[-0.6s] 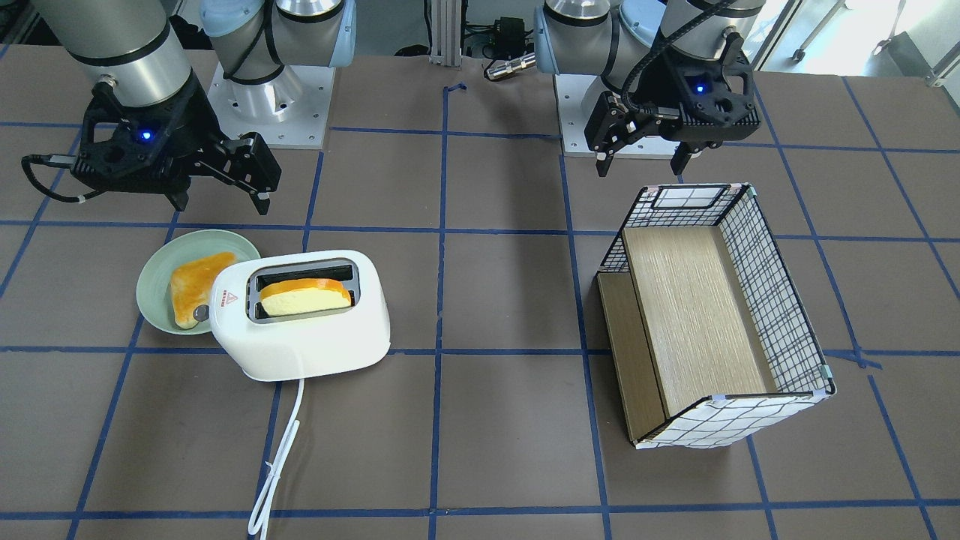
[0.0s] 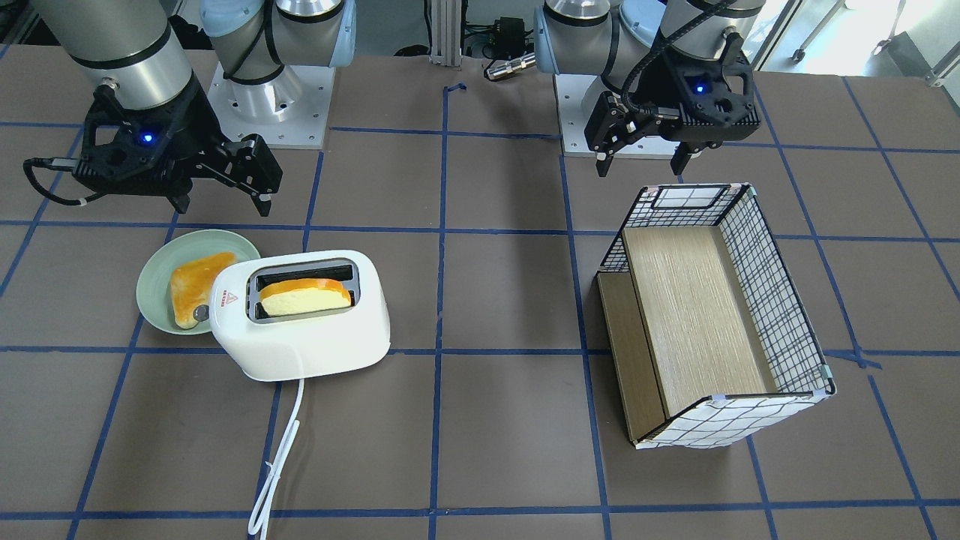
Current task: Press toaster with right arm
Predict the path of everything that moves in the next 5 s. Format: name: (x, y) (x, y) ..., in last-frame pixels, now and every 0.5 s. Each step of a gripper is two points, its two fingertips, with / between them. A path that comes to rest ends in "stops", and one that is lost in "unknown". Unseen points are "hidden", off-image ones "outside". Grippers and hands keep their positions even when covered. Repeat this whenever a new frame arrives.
robot's right gripper: (264, 211)/(189, 208) (258, 212)/(183, 208) (253, 214)/(178, 210) (249, 217)/(174, 212) (235, 225)/(174, 222) (173, 238)/(168, 238) (165, 264)/(164, 264) (184, 295)/(184, 295) (199, 303)/(199, 303) stops

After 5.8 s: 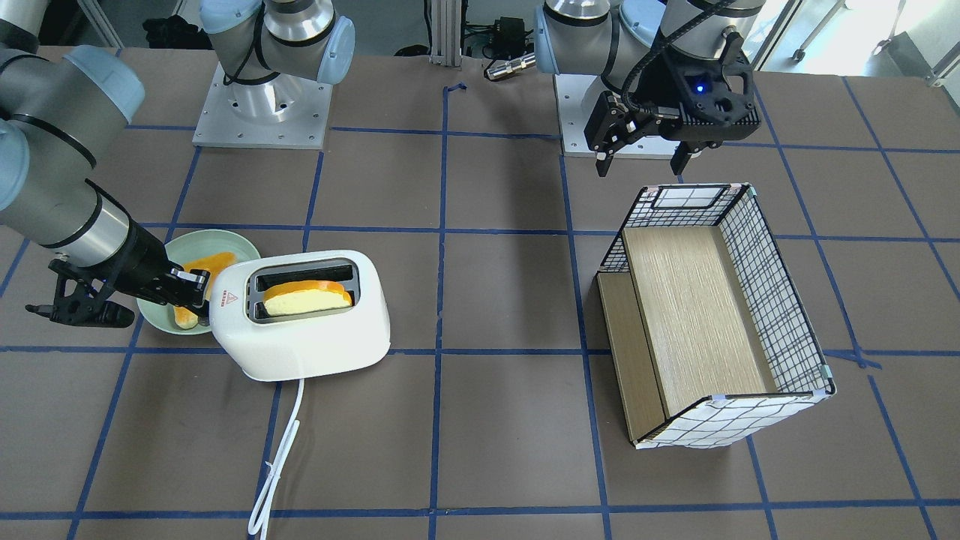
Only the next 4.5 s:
robot's right gripper: (206, 310)/(206, 310) (208, 313)/(208, 313) (209, 315)/(209, 315) (211, 317)/(210, 317) (207, 317)/(206, 317) (199, 315)/(166, 314) (159, 270)/(93, 264) (183, 245)/(110, 239) (262, 233)/(188, 229) (279, 229)/(205, 226)

